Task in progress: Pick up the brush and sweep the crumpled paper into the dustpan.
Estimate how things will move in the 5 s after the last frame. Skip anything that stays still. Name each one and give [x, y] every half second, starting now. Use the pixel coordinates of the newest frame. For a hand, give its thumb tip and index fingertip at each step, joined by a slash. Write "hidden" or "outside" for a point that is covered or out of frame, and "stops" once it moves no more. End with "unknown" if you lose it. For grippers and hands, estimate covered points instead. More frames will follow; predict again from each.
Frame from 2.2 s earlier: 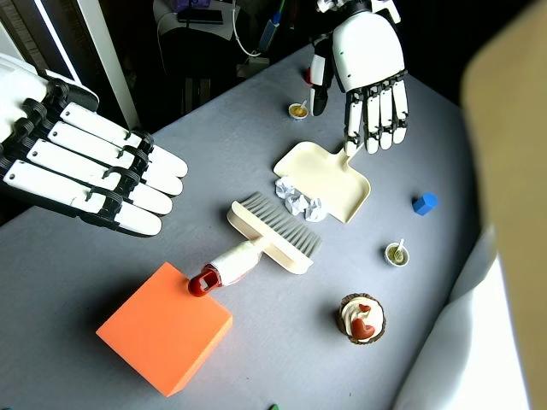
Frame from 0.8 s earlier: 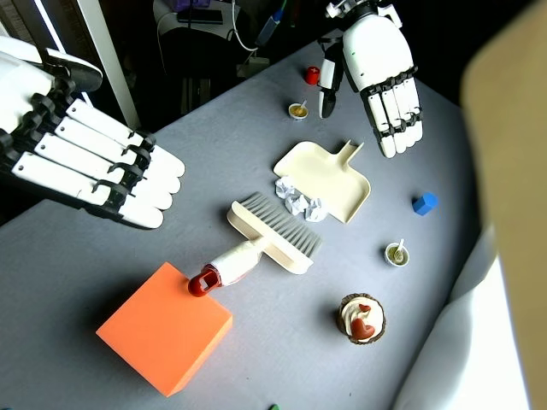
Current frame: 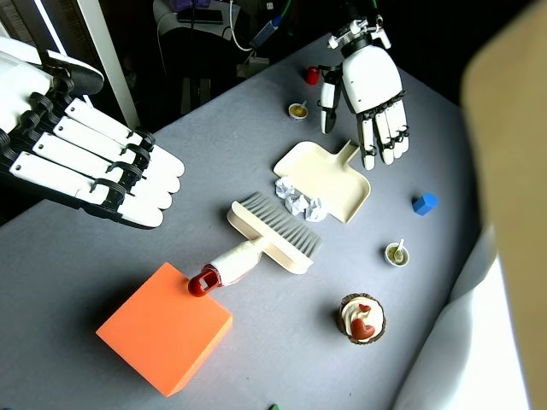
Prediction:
cream dustpan: [325, 179] [325, 179] [325, 179] [325, 179] [318, 170] [312, 162] [313, 164] [316, 170] [319, 178] [322, 186] [332, 189]
left robot hand: [99, 80]/[180, 168] [99, 81]/[179, 169] [101, 83]/[179, 170] [101, 84]/[180, 169] [101, 84]/[179, 170] [101, 87]/[179, 171] [119, 102]/[193, 176] [149, 136]/[221, 188] [155, 178]/[236, 200] [161, 220]/[251, 211] [193, 237]/[275, 227]
right robot hand: [327, 131]/[368, 167] [328, 135]/[370, 169] [325, 136]/[364, 170] [323, 139]/[358, 169] [329, 140]/[353, 162] [336, 139]/[349, 155] [338, 141]/[351, 157] [342, 146]/[356, 162] [347, 153]/[360, 169] [351, 160]/[365, 176] [361, 162]/[375, 177]

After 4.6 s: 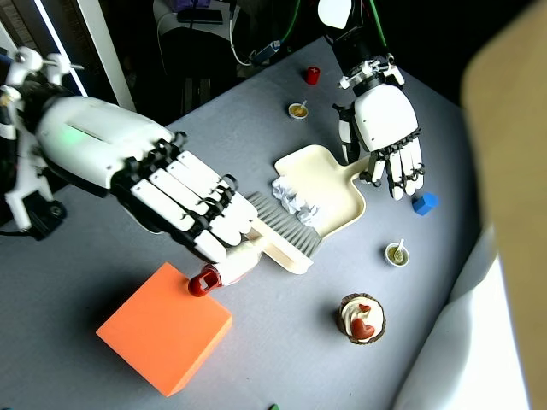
cream hand brush with red handle tip: [262, 241] [262, 241] [262, 241] [262, 241] [262, 241] [262, 241] [256, 237] [246, 240] [240, 241] [251, 224] [263, 208]
cream dustpan: [323, 188] [334, 190] [332, 190] [327, 191] stops
crumpled paper ball: [309, 214] [312, 217] [311, 217] [308, 215] [308, 214] [308, 214] [308, 214] [310, 206] [313, 197] hidden hidden
orange block: [164, 329] [164, 329] [164, 329] [164, 329] [164, 329] [164, 329] [163, 330] [157, 334] [152, 337] stops
left robot hand: [162, 229]/[254, 214] [201, 239]/[280, 231] [220, 256]/[303, 263] [226, 263]/[294, 267] [230, 270]/[297, 275] [231, 274]/[294, 275] [223, 286]/[268, 275] [215, 292]/[256, 277] [211, 292]/[249, 275] [222, 276]/[249, 255] [233, 260]/[248, 236]
right robot hand: [352, 161]/[366, 178] [363, 162]/[377, 177] [361, 163]/[374, 179] stops

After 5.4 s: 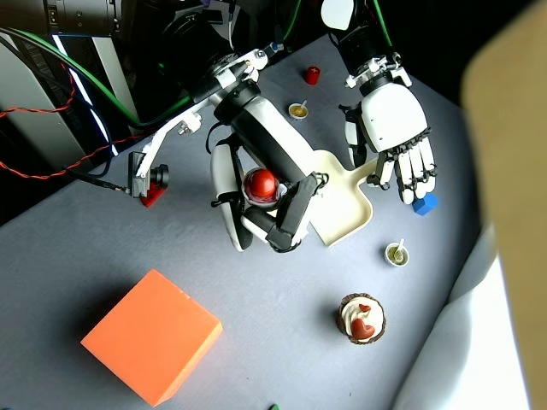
cream hand brush with red handle tip: [272, 195] [272, 192] [274, 184] [274, 178] [281, 169] [280, 169] [279, 179] [289, 187] [299, 194] [312, 190] [324, 186]
left robot hand: [242, 247]/[248, 220] [242, 246]/[242, 214] [247, 233]/[245, 193] [247, 223]/[247, 177] [257, 210]/[258, 164] [253, 206]/[255, 159] [250, 214]/[254, 169] [266, 222]/[269, 179] [281, 227]/[285, 187] [297, 224]/[299, 187] [310, 222]/[310, 189]

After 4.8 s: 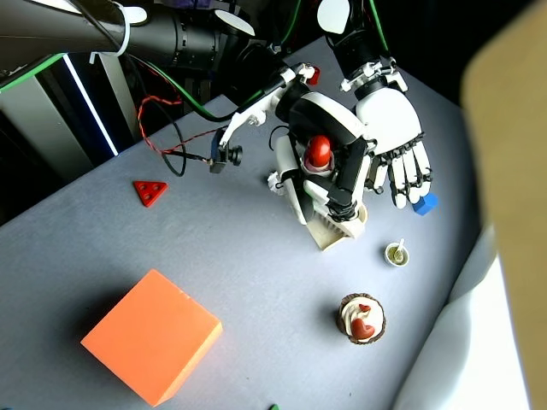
cream hand brush with red handle tip: [320, 186] [320, 192] [303, 203] [289, 194] [284, 184] [293, 178] [307, 176] [324, 170] [321, 174] [305, 178] [303, 173]
crumpled paper ball: [277, 183] [276, 183] hidden hidden hidden hidden [273, 177] [278, 175] [283, 173] hidden hidden
left robot hand: [306, 222]/[306, 186] [304, 230]/[303, 196] [279, 244]/[281, 205] [263, 228]/[271, 190] [262, 214]/[273, 175] [277, 206]/[285, 166] [293, 202]/[298, 162] [313, 197]/[315, 155] [307, 205]/[311, 159] [289, 207]/[297, 161] [292, 198]/[300, 154]

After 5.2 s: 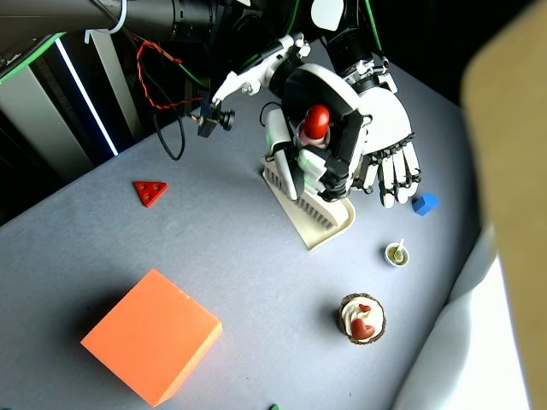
cream hand brush with red handle tip: [306, 173] [313, 167] [324, 159] [313, 168] [262, 186] [246, 205] [240, 224] [234, 244] [224, 243] [214, 236] [207, 233]
left robot hand: [296, 198]/[302, 155] [304, 193]/[306, 149] [314, 189]/[313, 139] [294, 212]/[291, 163] [245, 244]/[232, 210] [228, 244]/[226, 230] [219, 236]/[233, 244] [210, 229]/[240, 257] [210, 214]/[252, 237] [213, 196]/[266, 210] [218, 166]/[277, 197]
right robot hand: [343, 168]/[356, 184] [342, 168]/[356, 184] [342, 168]/[356, 184] [343, 168]/[357, 184] [344, 168]/[357, 184] [345, 168]/[362, 188] [345, 168]/[368, 192] [345, 167]/[374, 196] [351, 164]/[384, 195] [359, 160]/[396, 192] [365, 156]/[405, 188]

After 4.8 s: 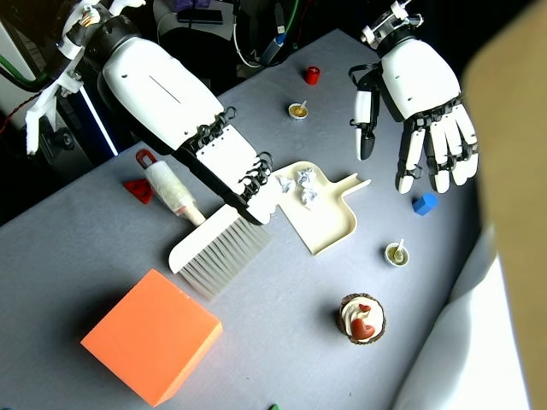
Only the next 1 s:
left robot hand: [215, 186]/[274, 193] [223, 136]/[280, 203] [195, 136]/[262, 212]

